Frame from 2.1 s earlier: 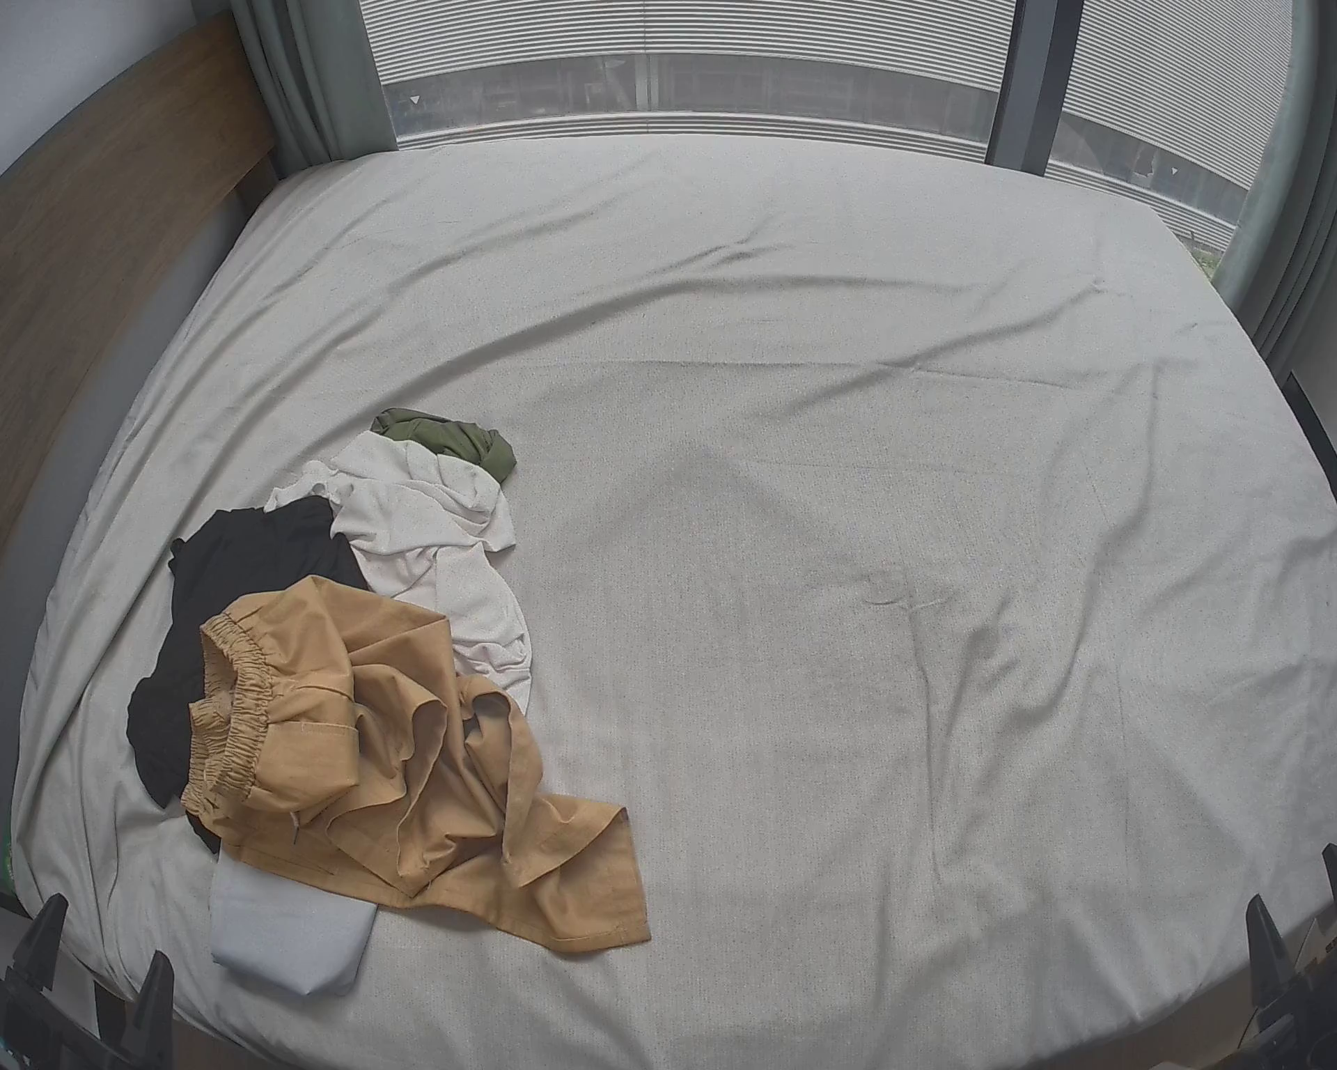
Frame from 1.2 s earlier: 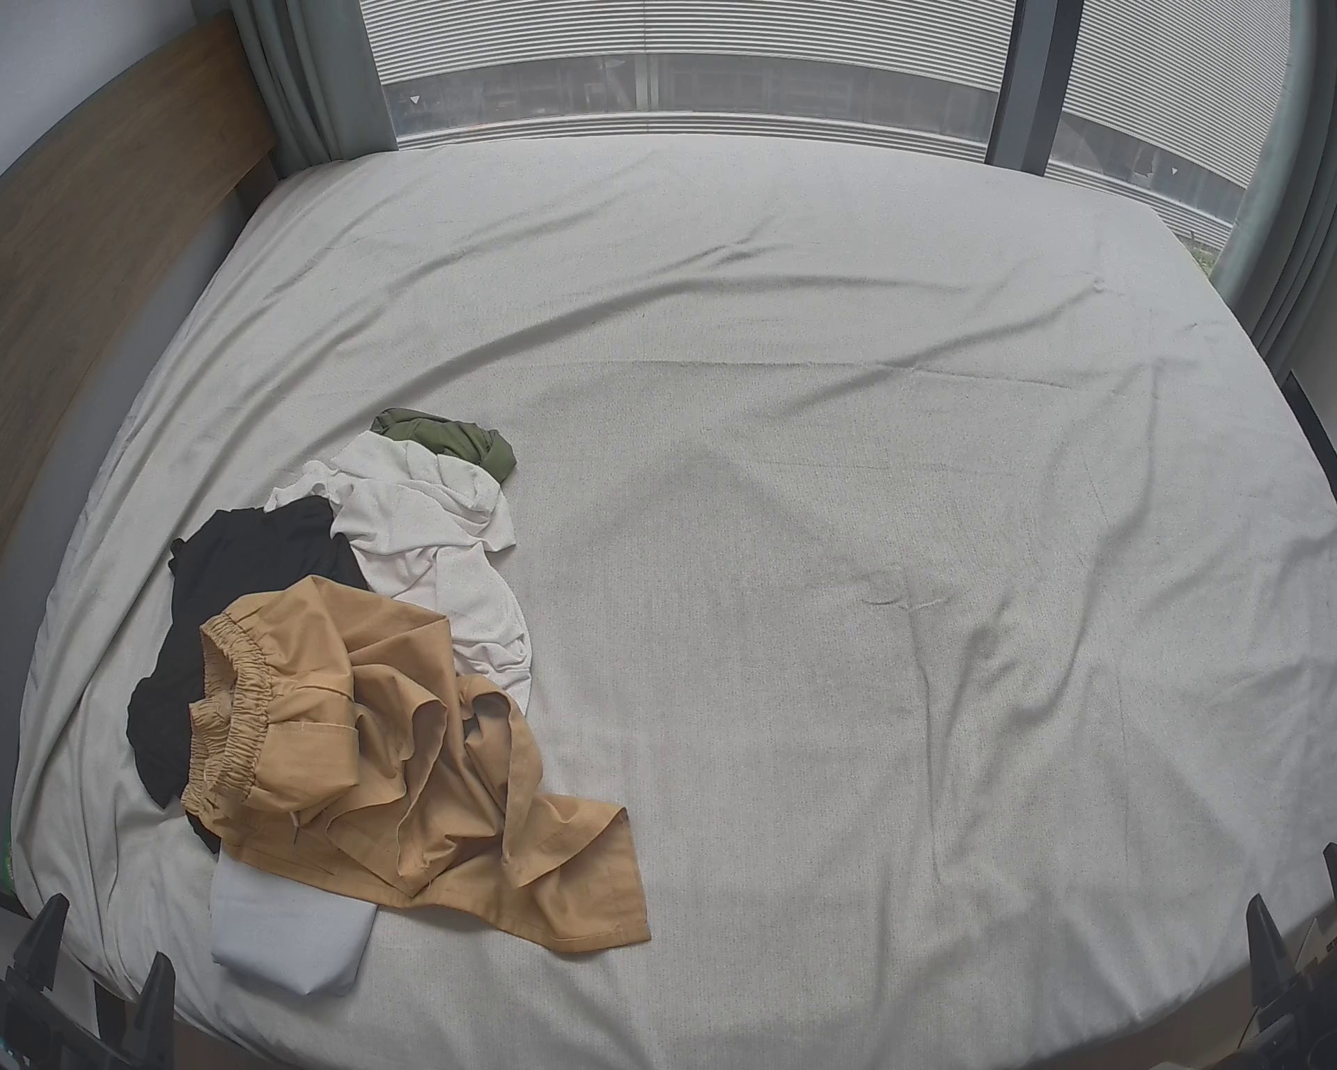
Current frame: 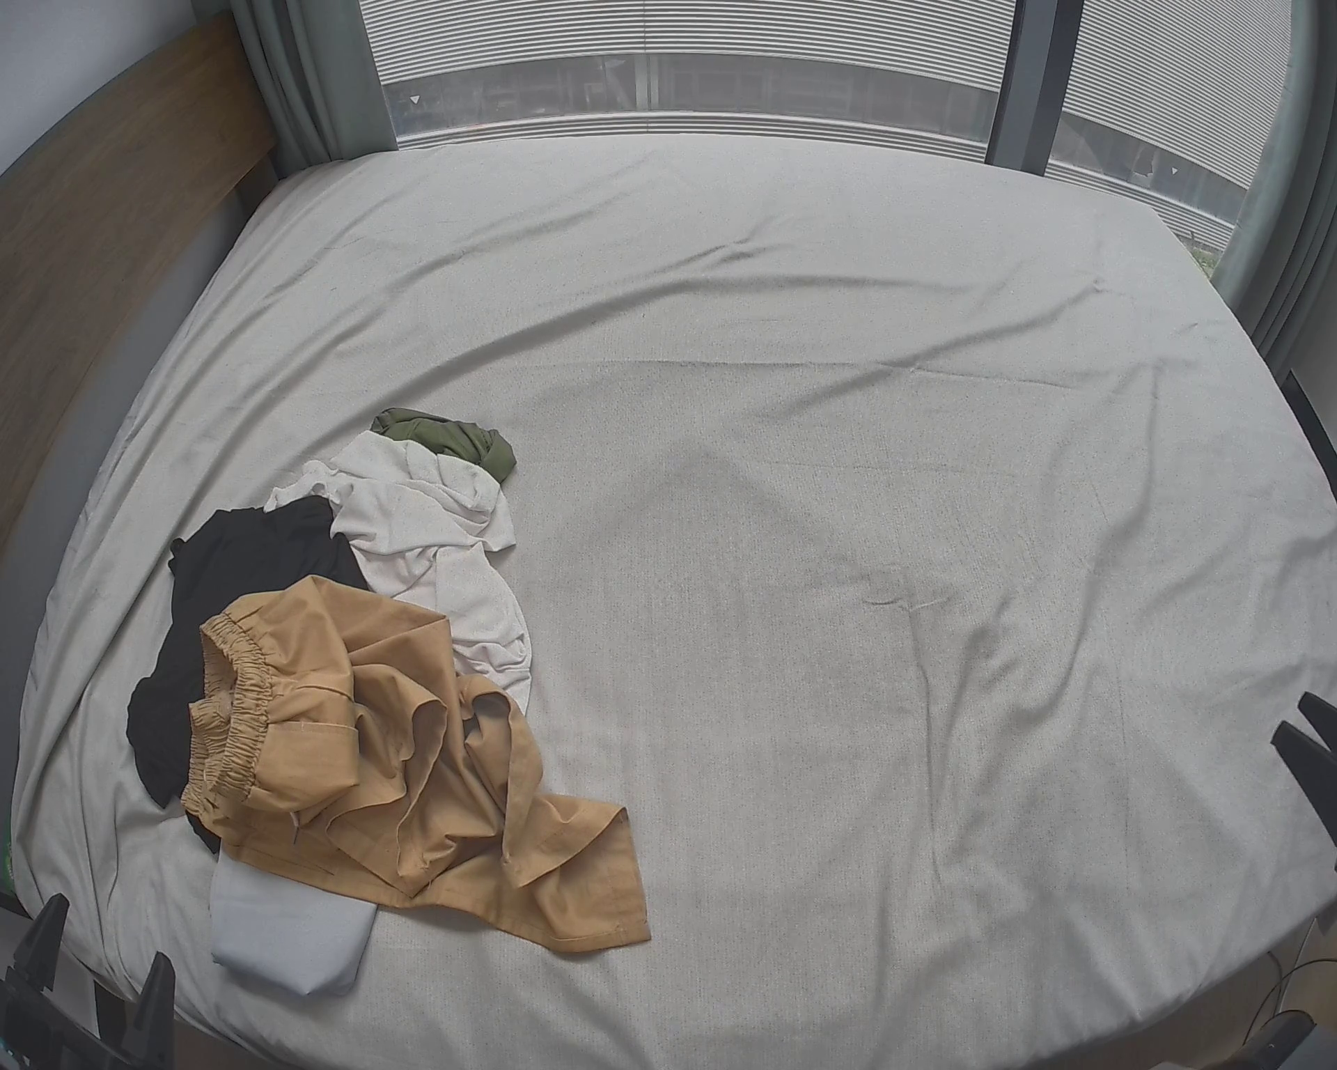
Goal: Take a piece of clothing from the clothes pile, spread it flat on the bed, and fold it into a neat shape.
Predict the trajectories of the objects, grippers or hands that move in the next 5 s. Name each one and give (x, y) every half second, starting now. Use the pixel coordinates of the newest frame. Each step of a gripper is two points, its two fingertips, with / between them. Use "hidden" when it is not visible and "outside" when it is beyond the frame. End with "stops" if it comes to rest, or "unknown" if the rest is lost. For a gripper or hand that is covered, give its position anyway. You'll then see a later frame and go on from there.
robot's right gripper: (1277, 716)/(1299, 687) (1136, 678)/(1165, 646) (995, 680)/(1048, 649) (821, 705)/(902, 674) (669, 778)/(764, 738) (612, 821)/(706, 782) (590, 860)/(680, 823) (548, 883)/(638, 851) (525, 895)/(614, 864) (579, 884)/(584, 882) (619, 887)/(624, 886)

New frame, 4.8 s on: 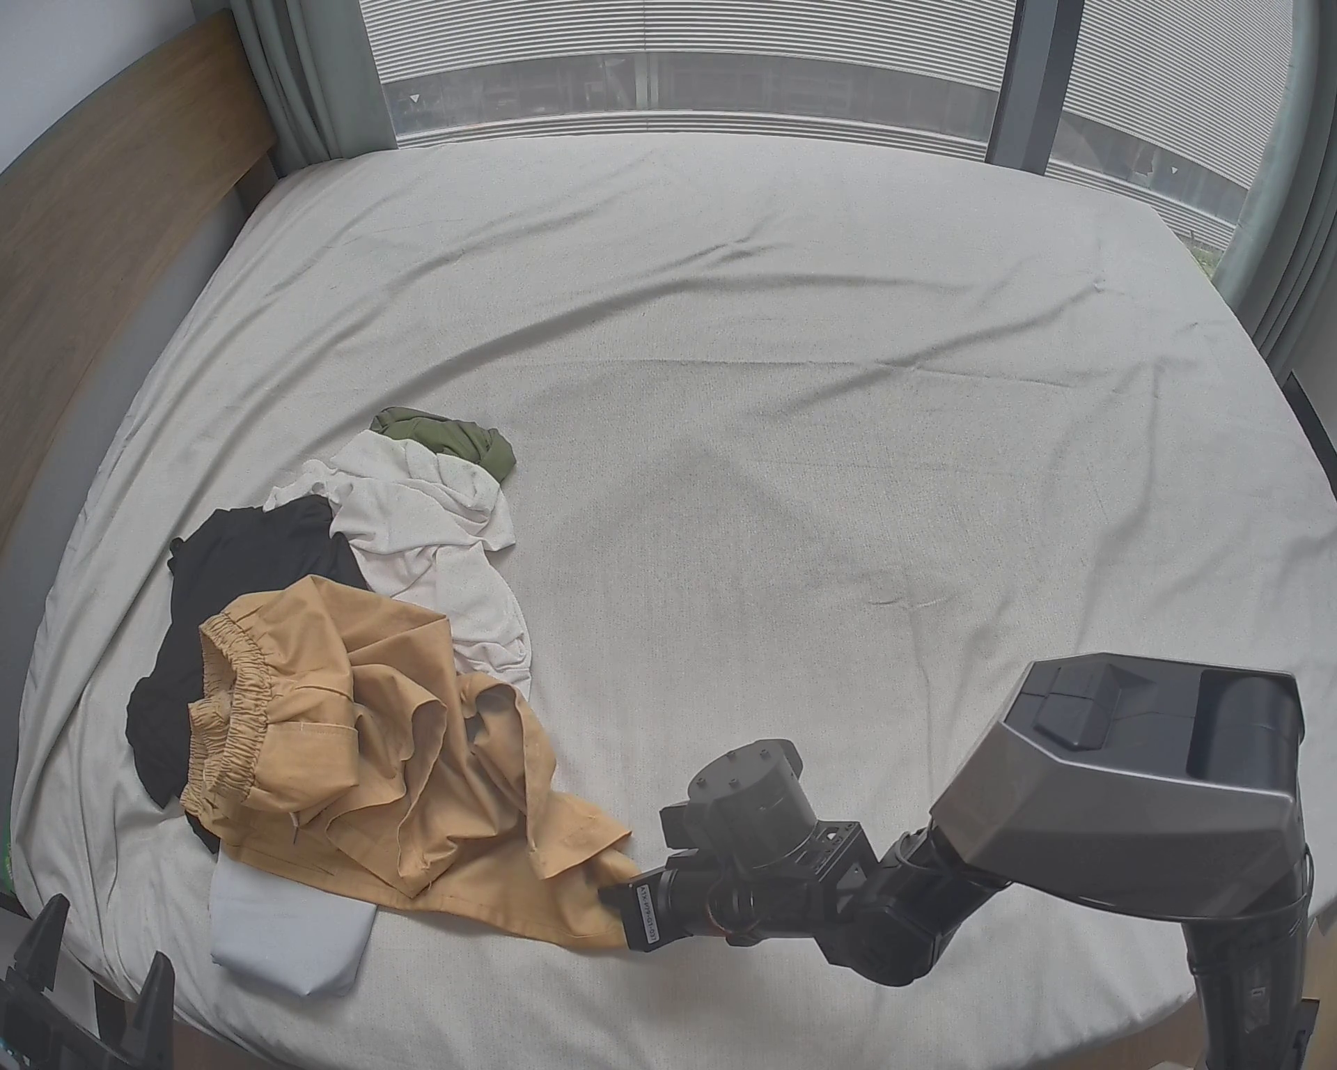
tan drawstring shorts: (399, 767) (418, 769) (472, 779) (503, 796) (540, 813) (584, 829) (633, 845) (685, 860) (726, 873) (739, 878) (739, 878)
robot's right gripper: (602, 886)/(607, 884) (655, 879)/(660, 877) (710, 869)/(715, 868) (749, 875)/(754, 874) (808, 869)/(813, 867) (868, 862)/(872, 861) (935, 858)/(940, 857) (991, 887)/(995, 886) (1021, 912)/(1025, 911) (1025, 913)/(1030, 913) (983, 859)/(1062, 845)

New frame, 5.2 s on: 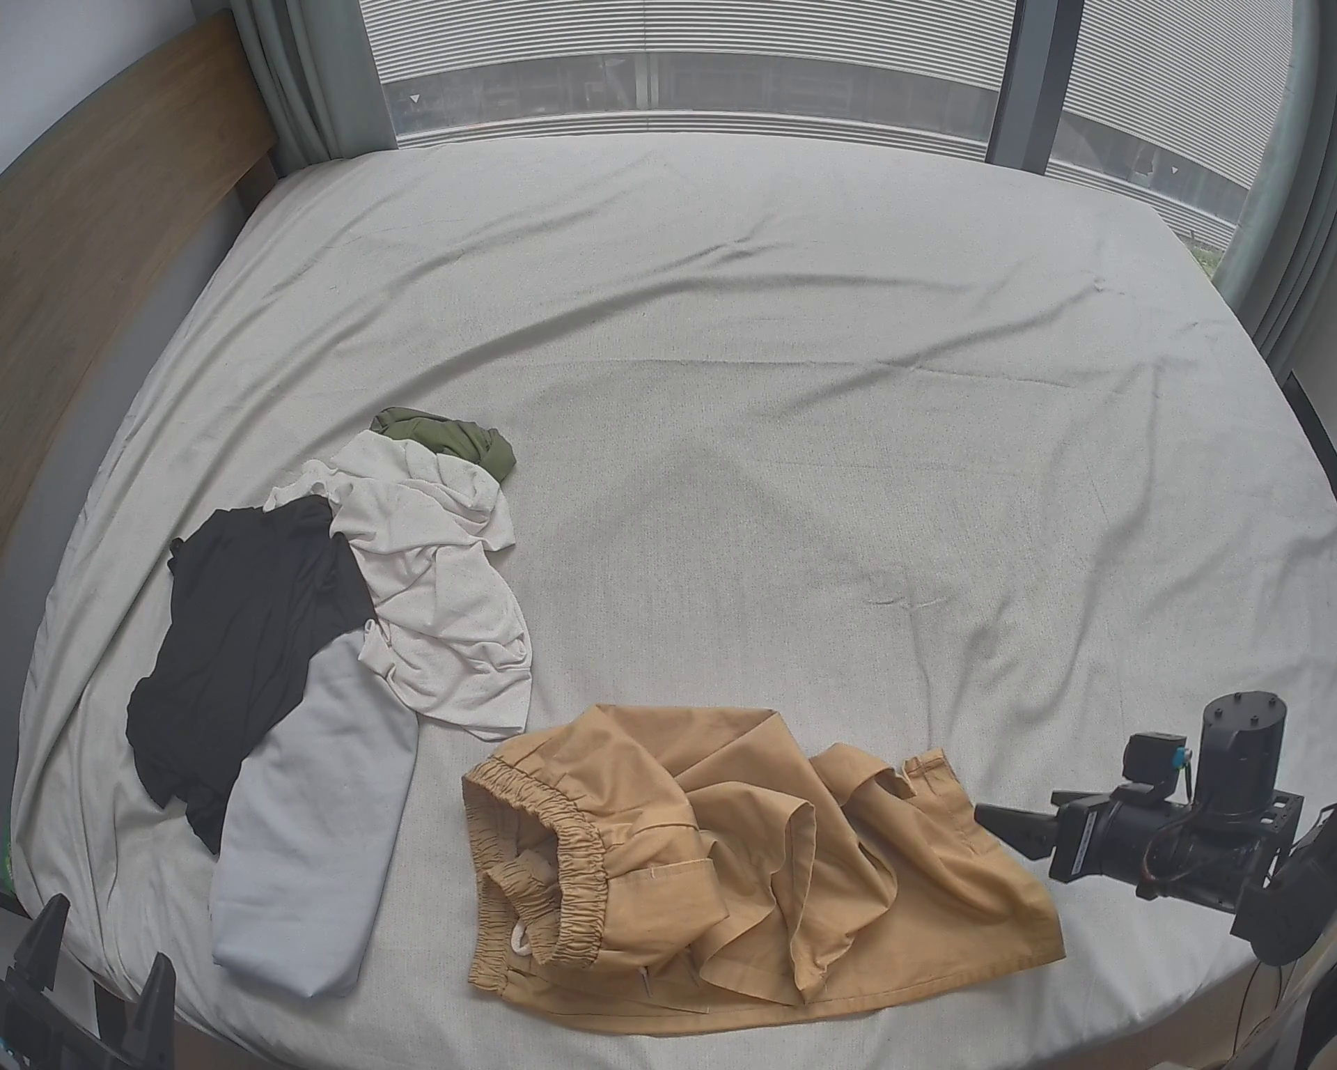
robot's left gripper: (65, 896)/(160, 955) (66, 896)/(164, 958) (67, 895)/(167, 961) (43, 873)/(142, 943) outside (214, 486)/(280, 484) (362, 622)/(440, 638) (405, 751)/(486, 790) (471, 844)/(560, 883) (514, 859)/(608, 885) (553, 867)/(652, 880)
robot's right gripper: (981, 791)/(1054, 777) (983, 733)/(1044, 705) (980, 662)/(1034, 634) (977, 658)/(1030, 631) (963, 670)/(1017, 641) (955, 674)/(1011, 647) (957, 675)/(1014, 651) (948, 687)/(1006, 664) (946, 688)/(1004, 665) (949, 684)/(1007, 663) (953, 674)/(1010, 654)

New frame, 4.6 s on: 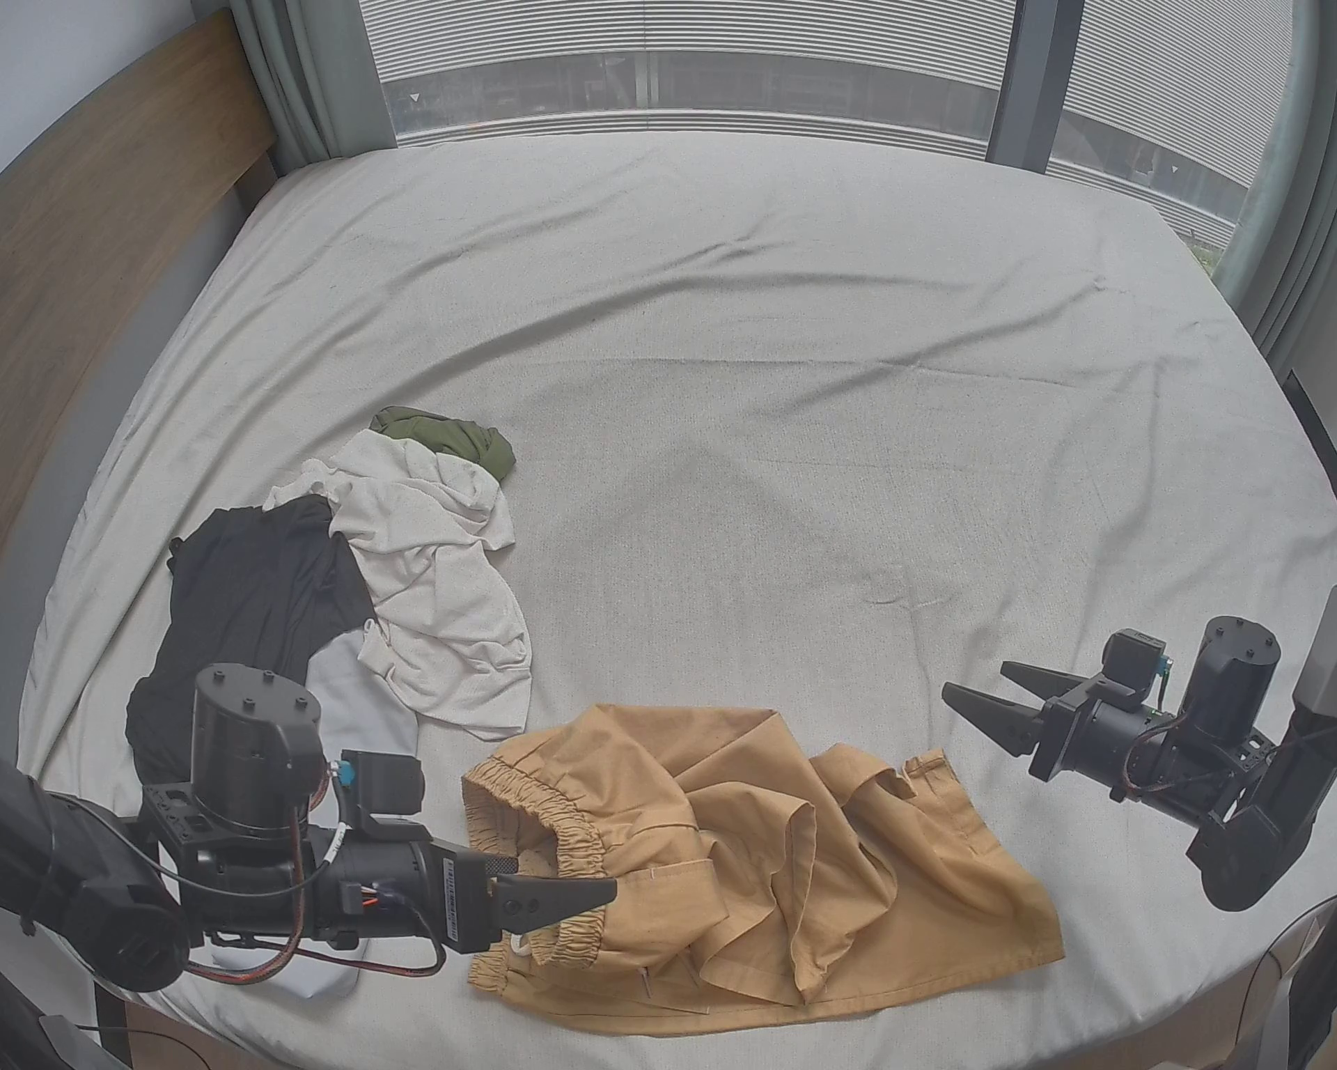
tan drawstring shorts: (739, 878) (739, 878) (739, 878) (739, 877) (741, 867) (743, 843) (736, 802) (724, 767) (717, 760) stops
robot's left gripper: (520, 862)/(614, 887) (559, 871)/(659, 884) (588, 866)/(691, 877) (640, 858)/(647, 858) (665, 711)/(671, 712) (681, 588)/(688, 588) (672, 508)/(678, 507) (655, 482)/(661, 481) (638, 469)/(644, 469) (597, 458)/(602, 457) (606, 481)/(611, 480)
robot's right gripper: (950, 682)/(1008, 660) (954, 673)/(1011, 652) (959, 665)/(1016, 645) (961, 662)/(1017, 642) (958, 664)/(1015, 643) (962, 654)/(1019, 633) (964, 647)/(1020, 626) (964, 645)/(1019, 628) (941, 674)/(989, 667) (894, 740)/(939, 734) (869, 765)/(908, 766)

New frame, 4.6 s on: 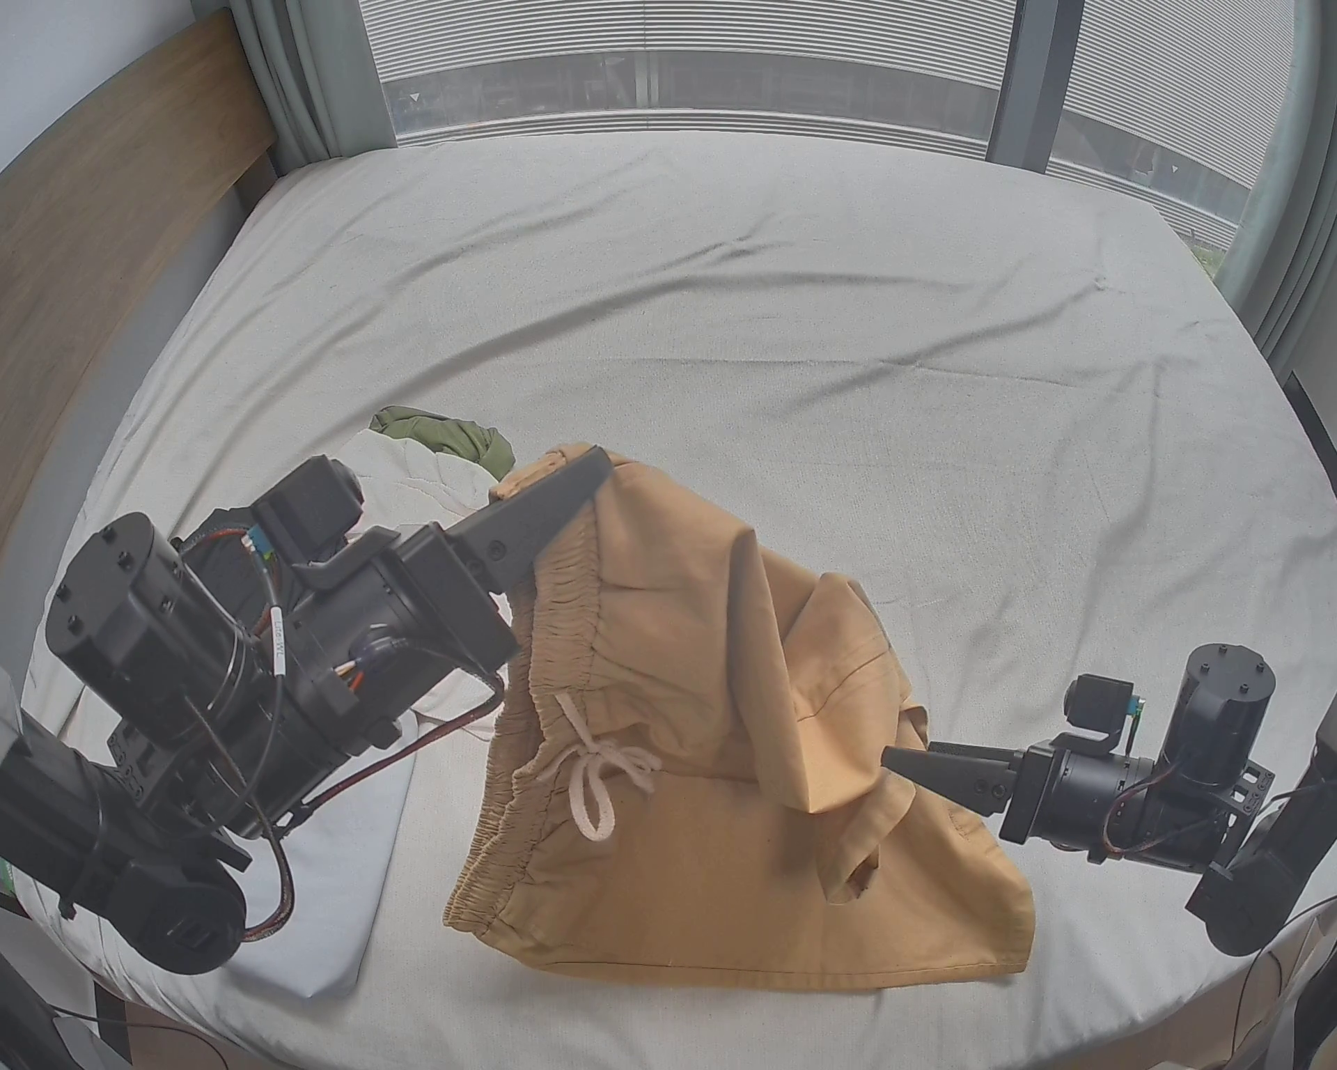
tan drawstring shorts: (708, 752) (708, 755) (708, 758) (708, 761) (710, 768) (712, 776) (714, 784) (713, 778) stops
robot's left gripper: (596, 461)/(601, 460) (604, 480)/(610, 478) (603, 480)/(608, 479) (599, 488)/(604, 487) (594, 513)/(600, 513) (575, 554)/(580, 553) (569, 563)/(575, 562) (571, 561)/(576, 561) (581, 491)/(586, 490) (586, 497)/(591, 496) (574, 521)/(579, 520)
robot's right gripper: (886, 750)/(930, 743) (867, 771)/(906, 771) (852, 797)/(886, 797) (880, 761)/(881, 761) (934, 695)/(935, 696) (904, 815)/(906, 814) (866, 849)/(911, 834) (862, 769)/(907, 774) (844, 775)/(888, 785) (838, 757)/(882, 768) (855, 720)/(895, 734)

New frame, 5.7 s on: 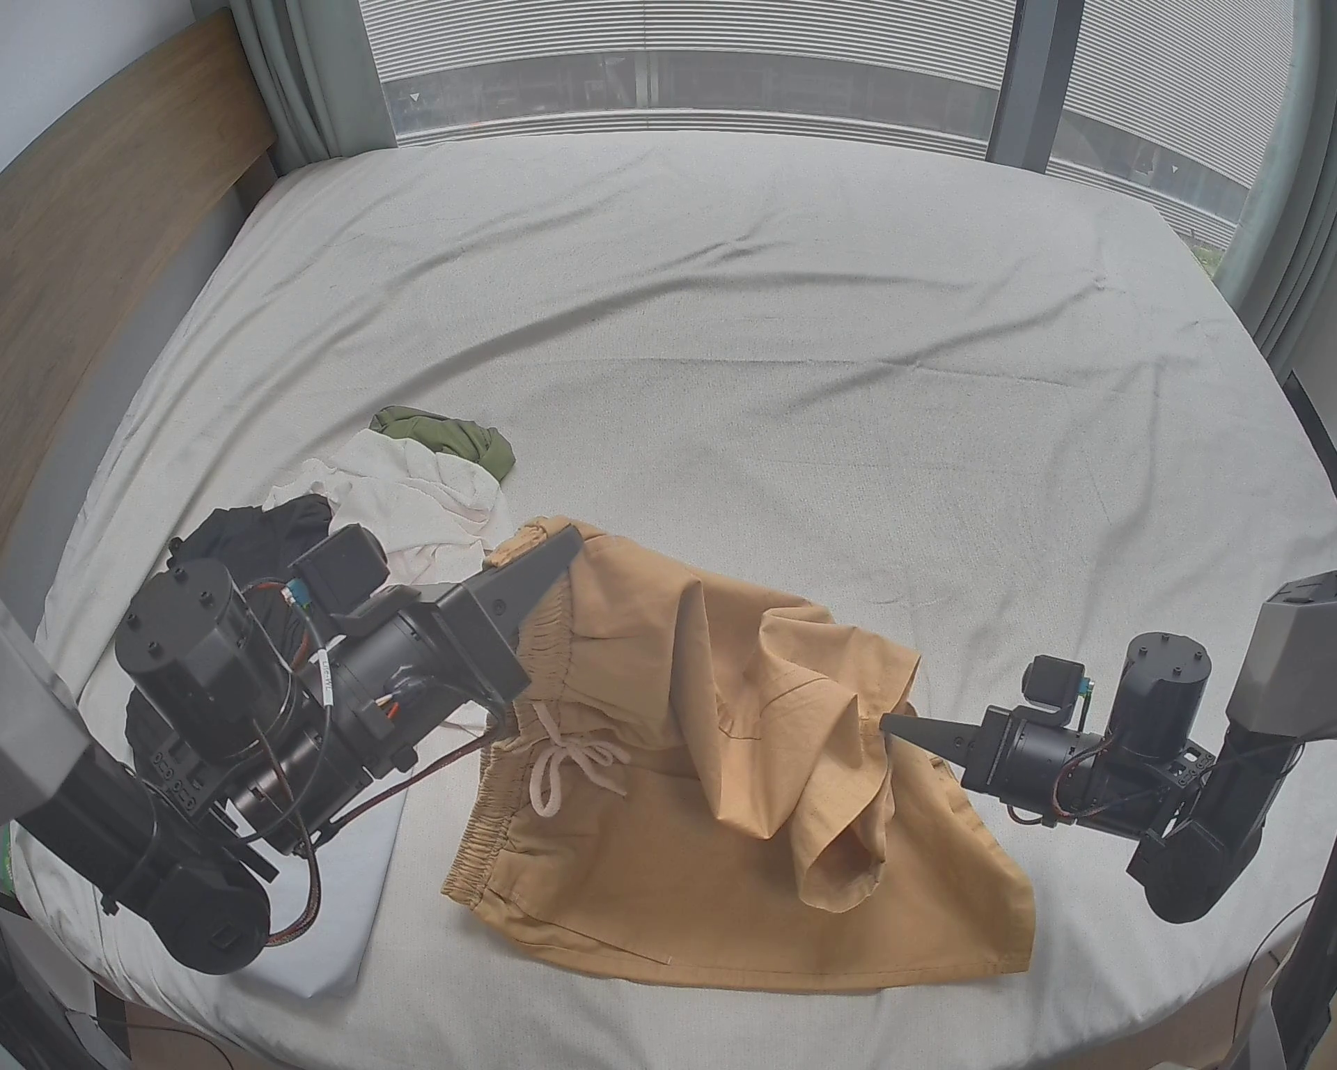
tan drawstring shorts: (712, 773) (712, 775) (721, 775) (730, 785) (733, 790) (733, 790) (733, 789) (733, 786) (733, 783) (734, 770) (745, 757)
robot's left gripper: (567, 536)/(572, 535) (565, 538)/(571, 537) (559, 545)/(565, 544) (548, 593)/(554, 592) (550, 598)/(555, 597) (552, 600)/(558, 599) (548, 600)/(553, 599) (553, 592)/(559, 592) (548, 588)/(553, 587) (555, 520)/(560, 519) (506, 540)/(510, 540)
robot's right gripper: (886, 714)/(888, 714) (892, 713)/(894, 714) (947, 662)/(949, 663) (996, 643)/(997, 645) (959, 670)/(974, 701) (911, 683)/(929, 708) (894, 660)/(907, 678) (892, 631)/(906, 649) (886, 657)/(888, 659) (921, 644)/(921, 645) (1003, 561)/(1003, 562)

